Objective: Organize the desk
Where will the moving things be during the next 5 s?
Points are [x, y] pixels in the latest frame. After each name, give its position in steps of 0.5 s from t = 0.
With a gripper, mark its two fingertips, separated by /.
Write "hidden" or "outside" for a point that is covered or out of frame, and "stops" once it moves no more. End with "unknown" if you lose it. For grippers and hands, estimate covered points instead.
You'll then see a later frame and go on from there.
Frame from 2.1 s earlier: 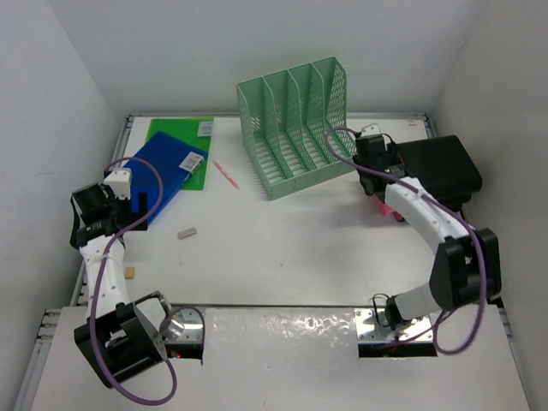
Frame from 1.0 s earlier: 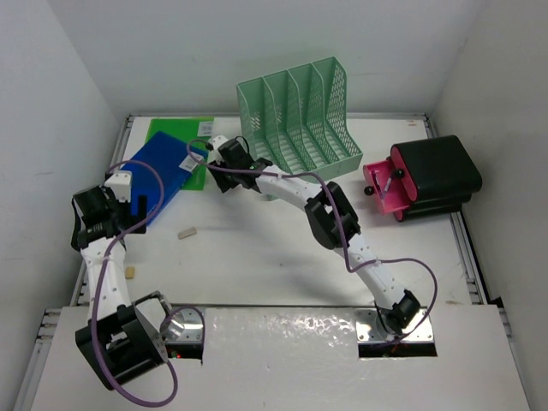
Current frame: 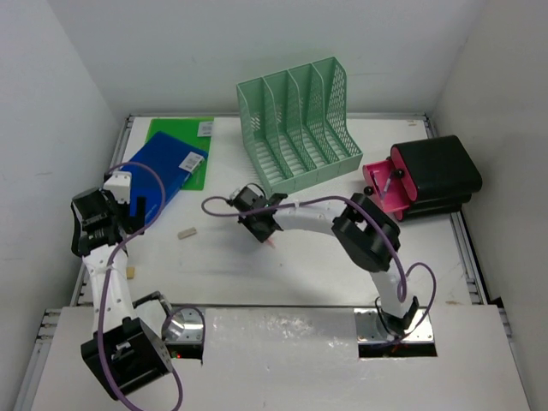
pink pen: [261, 235] [274, 247] hidden hidden [379, 190] [379, 189] hidden hidden hidden hidden hidden
pink drawer with black knob: [387, 186] [387, 186] [387, 186] [387, 186] [387, 186] [387, 186] [387, 186] [390, 185] [399, 184] [404, 182] [404, 182]
robot's right gripper: [262, 235]/[265, 232] [264, 240]/[264, 239] [339, 159]/[340, 159] [390, 175]/[391, 175] [382, 172]/[393, 169] [366, 156]/[368, 155] [353, 181]/[354, 181] [362, 199]/[362, 198] [386, 189]/[386, 189] [389, 183]/[390, 182] [379, 193]/[385, 184]

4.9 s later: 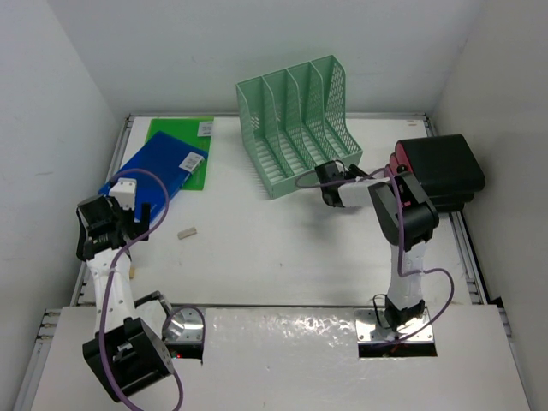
pink drawer with black knob: [398, 193] [398, 193] [398, 193] [398, 193] [390, 194] stops
robot's left gripper: [107, 223]/[142, 225] [108, 223]/[142, 226] [108, 223]/[142, 226] [109, 223]/[143, 226] [108, 223]/[142, 226] [113, 225]/[146, 231] [163, 220]/[181, 240] [174, 223]/[186, 242] [185, 224]/[186, 225] [193, 205]/[195, 208] [195, 212]/[197, 216]
robot's right gripper: [376, 192]/[382, 183] [383, 193]/[387, 186] [386, 194]/[390, 187] [390, 192]/[393, 187] [370, 198]/[372, 193] [356, 205]/[370, 186] [317, 212]/[341, 196] [303, 228]/[323, 211] [300, 232]/[319, 215] [245, 221]/[260, 212] [200, 204]/[212, 202]

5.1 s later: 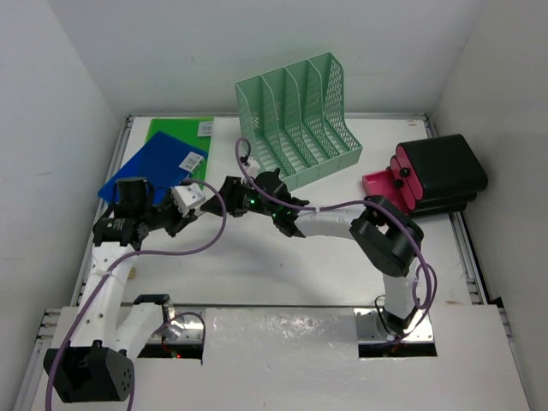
grey eraser: hidden hidden [243, 211] hidden hidden [396, 202] hidden hidden hidden hidden [396, 202]
small tan eraser: [129, 272] [129, 272] [129, 272] hidden hidden hidden hidden hidden hidden hidden [209, 199]
robot's left gripper: [196, 213]/[198, 216] [195, 212]/[197, 216] [180, 203]/[202, 226] [158, 215]/[186, 229] [143, 221]/[173, 234] [116, 249]/[142, 256] [124, 278]/[138, 280] [123, 273]/[140, 276] [131, 270]/[137, 271] [133, 256]/[138, 257] [196, 196]/[199, 200]
robot's right gripper: [201, 206]/[211, 206] [197, 207]/[198, 207] [243, 204]/[245, 204] [365, 169]/[367, 169] [380, 186]/[393, 176] [374, 173]/[396, 163] [354, 167]/[378, 157] [351, 168]/[375, 157] [351, 168]/[375, 157] [335, 175]/[358, 163] [260, 187]/[276, 176]

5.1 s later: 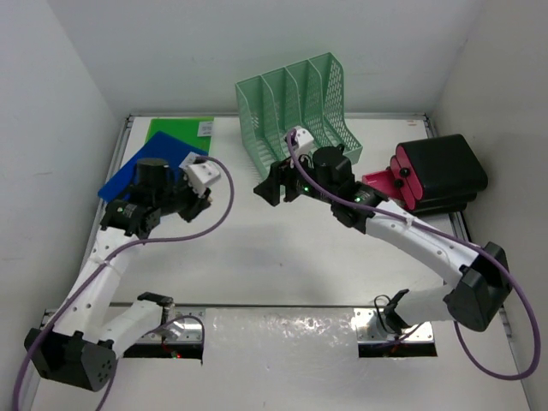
small tan eraser: [209, 199] [221, 205] hidden hidden hidden [238, 208] hidden hidden hidden [384, 183] hidden
robot's left gripper: [206, 198]/[209, 203] [221, 203]/[223, 208] [218, 203]/[221, 208] [215, 208]/[217, 213] [212, 206]/[216, 211] [195, 189]/[215, 219] [180, 205]/[203, 229] [165, 207]/[193, 223] stops
robot's right gripper: [255, 187]/[270, 177] [229, 199]/[240, 194] [218, 202]/[227, 197] [210, 206]/[213, 205] [211, 205]/[211, 205] [231, 208]/[232, 208] [354, 165]/[355, 165] [380, 175]/[381, 174] [377, 182]/[385, 175] [366, 180]/[368, 179] [356, 206]/[362, 199]

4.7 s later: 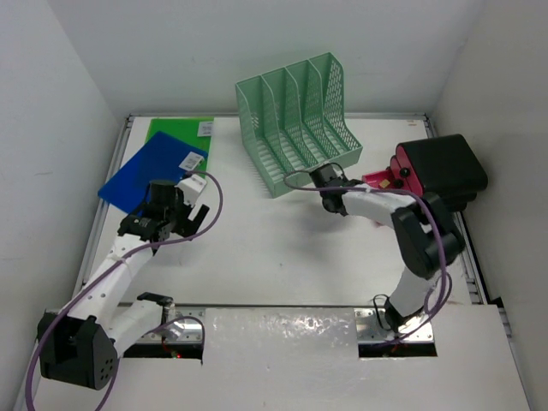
blue folder: [154, 176] [154, 176] [154, 176] [154, 176] [154, 176] [154, 176] [154, 176] [147, 174] [151, 181] [159, 193] [161, 199]
pink drawer with black knob: [386, 195] [386, 195] [391, 194] [398, 193] stops
robot's left gripper: [164, 208]/[192, 224] [164, 210]/[192, 226] [165, 210]/[192, 227] [165, 211]/[192, 228] [164, 210]/[191, 226] [140, 188]/[169, 199] [164, 176]/[183, 190] [170, 186]/[171, 188] [170, 189]/[171, 190] [178, 200]/[180, 201] [182, 207]/[184, 208]
robot's right gripper: [354, 204]/[360, 199] [359, 203]/[363, 197] [369, 197]/[372, 192] [385, 192]/[388, 188] [382, 190]/[386, 183] [349, 180]/[370, 168] [342, 210]/[364, 201] [341, 205]/[364, 198] [319, 205]/[339, 199] [236, 193]/[251, 197] [193, 181]/[205, 191]

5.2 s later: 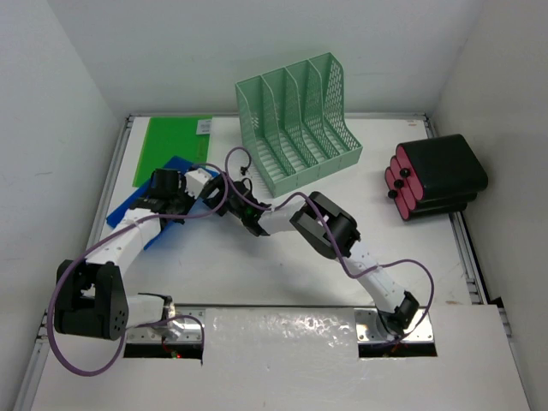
blue folder: [162, 201] [165, 209] [188, 213] [223, 184] [269, 131] [290, 111] [281, 116] [270, 110] [258, 114] [256, 117] [256, 122]
robot's left gripper: [182, 210]/[184, 211] [175, 210]/[193, 224] [120, 173]/[156, 183] [106, 186]/[143, 191] [109, 189]/[145, 194] [108, 190]/[144, 195] [110, 191]/[145, 196] [110, 191]/[145, 196] [118, 196]/[151, 202] [130, 199]/[161, 206] [174, 167]/[200, 179]
robot's right gripper: [193, 189]/[203, 199] [195, 195]/[196, 196] [211, 187]/[212, 187] [229, 167]/[231, 166] [291, 109]/[293, 109] [286, 90]/[288, 90] [282, 94]/[284, 94] [274, 85]/[276, 84] [262, 107]/[263, 106] [262, 114]/[263, 113] [270, 142]/[292, 131]

